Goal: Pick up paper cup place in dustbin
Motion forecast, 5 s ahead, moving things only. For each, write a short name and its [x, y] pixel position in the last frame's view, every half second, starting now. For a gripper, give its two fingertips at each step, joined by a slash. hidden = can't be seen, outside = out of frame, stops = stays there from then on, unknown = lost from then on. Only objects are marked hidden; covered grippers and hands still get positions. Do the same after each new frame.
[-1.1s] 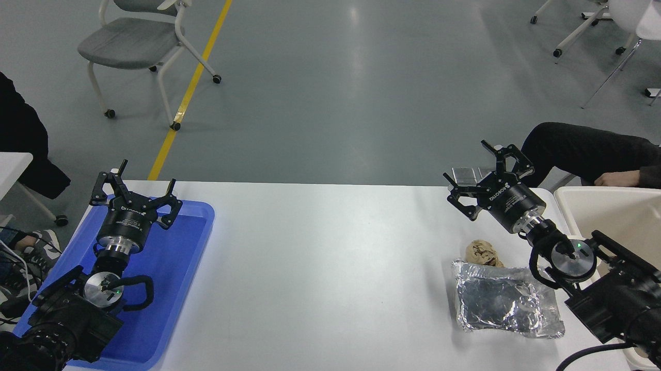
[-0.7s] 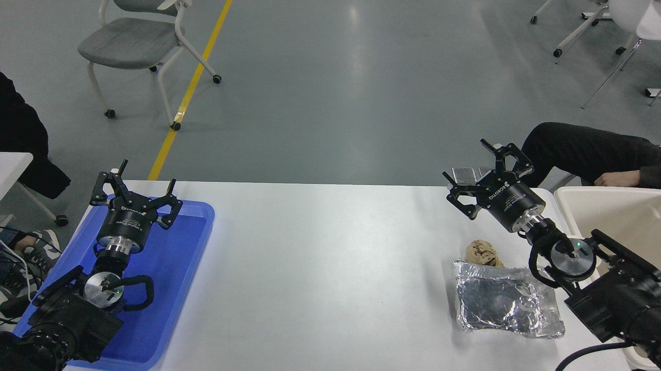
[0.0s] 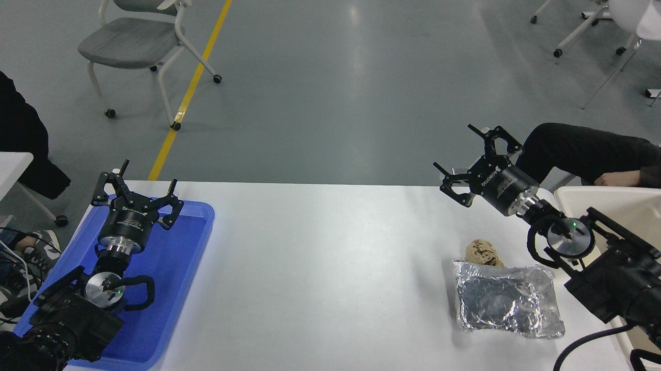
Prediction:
robot's right gripper: [466, 131]/[434, 165] [445, 113]/[439, 157] [455, 130]/[480, 162] [469, 180]/[514, 185] [514, 220]/[571, 215] [528, 236]/[592, 233] [543, 232]/[608, 230] [596, 220]/[658, 217] [601, 237]/[657, 237] [585, 248]/[637, 250] [575, 252]/[611, 256]

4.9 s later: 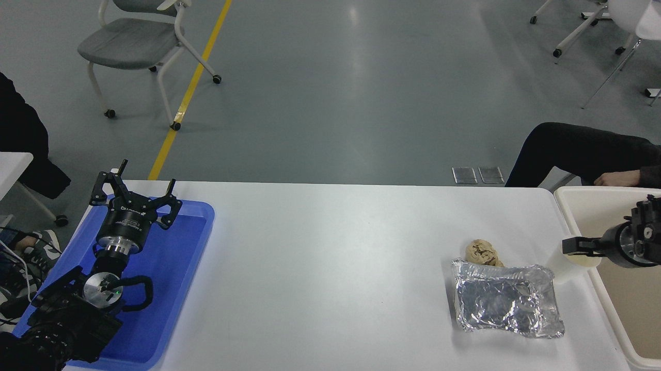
white paper cup: [572, 260] [571, 259] [570, 246] [573, 219] [621, 161] [659, 157] hidden hidden hidden [650, 245] hidden
robot's right gripper: [575, 252]/[616, 255] [589, 257]/[589, 257] [587, 253]/[587, 253] [595, 213]/[595, 213] [645, 152]/[645, 152] outside outside outside outside outside outside

